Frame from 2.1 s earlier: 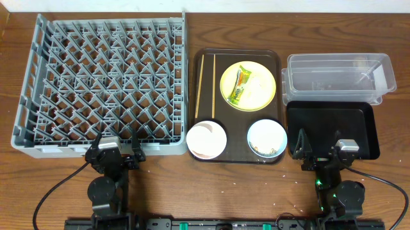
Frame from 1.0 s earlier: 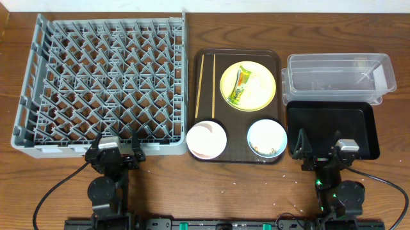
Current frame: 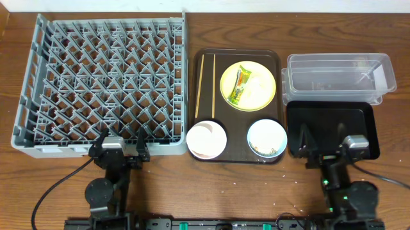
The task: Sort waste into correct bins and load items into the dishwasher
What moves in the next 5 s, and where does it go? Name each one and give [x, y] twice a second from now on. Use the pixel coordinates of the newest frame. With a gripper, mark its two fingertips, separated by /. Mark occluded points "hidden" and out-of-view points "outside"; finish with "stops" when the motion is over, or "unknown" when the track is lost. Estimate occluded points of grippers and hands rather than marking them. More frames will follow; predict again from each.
crumpled white napkin: [258, 86] [258, 86] [258, 86] hidden hidden [258, 86] hidden hidden [302, 50] [302, 81] hidden
left gripper: [105, 130]/[141, 128] [113, 117]/[144, 123] [150, 100]/[146, 124] stops
right gripper: [304, 125]/[341, 125] [293, 87]/[315, 76] [264, 84]/[259, 63] [239, 94]/[237, 74] [245, 93]/[243, 74] [251, 92]/[250, 75] [252, 98]/[252, 88] [252, 91]/[252, 83] [289, 67]/[290, 58] [284, 78]/[286, 60] [238, 85]/[237, 68]

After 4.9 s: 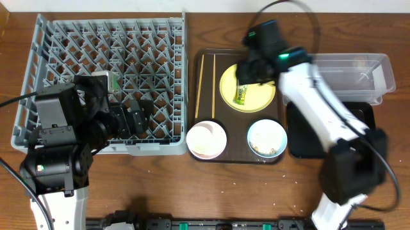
green and yellow snack wrapper: [242, 85] [245, 85] [245, 85] [258, 84] [280, 82] [302, 79] [308, 78] stops
white cup: [201, 139] [201, 139] [201, 139] [201, 139] [201, 139] [201, 139] [201, 139] [201, 139] [201, 139] [202, 139] [211, 120]
right gripper: [240, 83]/[238, 66] [231, 91]/[229, 77] [239, 81]/[238, 73] [257, 76]/[256, 71] [282, 75]/[281, 69] [308, 73]/[306, 67] [303, 73]/[300, 60] [252, 101]/[249, 84] [225, 122]/[220, 107] [215, 134]/[209, 122] [221, 119]/[218, 112]

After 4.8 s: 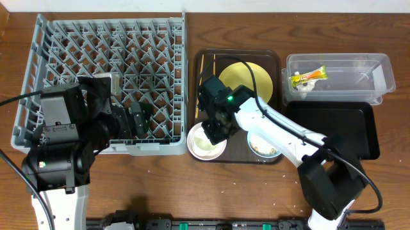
white cup: [205, 139] [220, 92] [207, 79] [209, 78] [211, 77] [207, 81] [193, 94] [192, 88] [190, 82] [161, 99] [125, 122]
left gripper: [152, 105]/[147, 127] [151, 95]/[148, 118] [177, 80]/[173, 88] [185, 89]/[180, 94] [192, 97]/[187, 99] [196, 101]/[192, 102] [197, 100]/[192, 102] [195, 96]/[190, 98] [194, 91]/[189, 93] [167, 100]/[160, 109] [135, 111]/[124, 129]
right gripper: [213, 137]/[209, 130] [234, 91]/[232, 84] [222, 76]/[222, 69] [225, 73]/[224, 66] [228, 71]/[226, 63] [222, 73]/[219, 66] [205, 84]/[201, 76] [209, 81]/[205, 69] [213, 77]/[208, 62] [218, 87]/[214, 75] [225, 100]/[220, 92]

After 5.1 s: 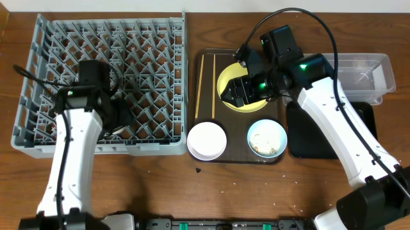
white cup: [118, 127] [126, 129] [131, 130] [131, 130] [131, 130] [131, 130] [131, 130] [131, 130] [131, 130] hidden hidden
wooden chopstick: [213, 86] [213, 86] [213, 86] [213, 86] [213, 86] [213, 86] [213, 86] [213, 86] [217, 86] [214, 76] [187, 66]
left gripper: [128, 114]/[117, 133] [137, 115]/[122, 134] [148, 112]/[134, 133] [162, 105]/[156, 126] [176, 100]/[173, 122] [189, 98]/[191, 116] [203, 100]/[213, 106] [208, 107]/[220, 111] [211, 109]/[216, 110] [206, 101]/[210, 103] [183, 95]/[187, 96]
right gripper: [226, 102]/[222, 96] [226, 102]/[222, 96] [226, 103]/[222, 95] [227, 107]/[222, 92] [229, 110]/[225, 93] [239, 107]/[235, 92] [259, 96]/[255, 85] [268, 92]/[263, 81] stops

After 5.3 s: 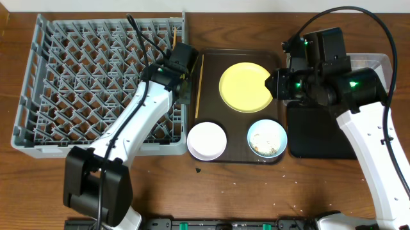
wooden chopstick: [172, 61] [174, 66] [177, 72] [179, 77] hidden hidden hidden hidden hidden hidden hidden
grey dish rack: [104, 85] [104, 85] [104, 85] [104, 85] [104, 85] [104, 85] [104, 85] [102, 85] [101, 85] [98, 85] [95, 85]
left gripper: [169, 91]/[173, 93] [180, 92]/[187, 94] [191, 94]/[200, 96] [200, 95]/[211, 98] [199, 98]/[210, 100] [201, 98]/[212, 101] [204, 101]/[216, 103] [202, 103]/[212, 106] [197, 99]/[207, 102] [193, 94]/[203, 97] [191, 92]/[201, 94]

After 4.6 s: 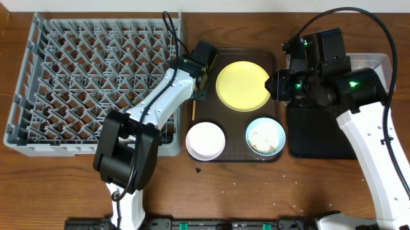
wooden chopstick: [195, 88] [195, 88] [195, 88] [199, 88] [203, 88] [206, 88] [202, 87] [186, 89] [169, 91] [166, 93] [165, 95]
left gripper: [192, 94]/[202, 96] [190, 91]/[201, 94] [202, 90]/[213, 93] [203, 93]/[212, 94] [205, 95]/[211, 96] [205, 96]/[209, 97] [201, 93]/[204, 94] [184, 92]/[188, 93] [167, 92]/[172, 92] [200, 111]/[207, 109] [245, 136]/[255, 130]
right gripper: [270, 93]/[265, 82] [270, 93]/[265, 82] [270, 93]/[265, 82] [270, 93]/[265, 83] [270, 93]/[266, 83] [270, 93]/[266, 83] [270, 93]/[266, 83] [270, 93]/[266, 83] [270, 93]/[265, 83] [288, 91]/[283, 80] [309, 89]/[306, 77]

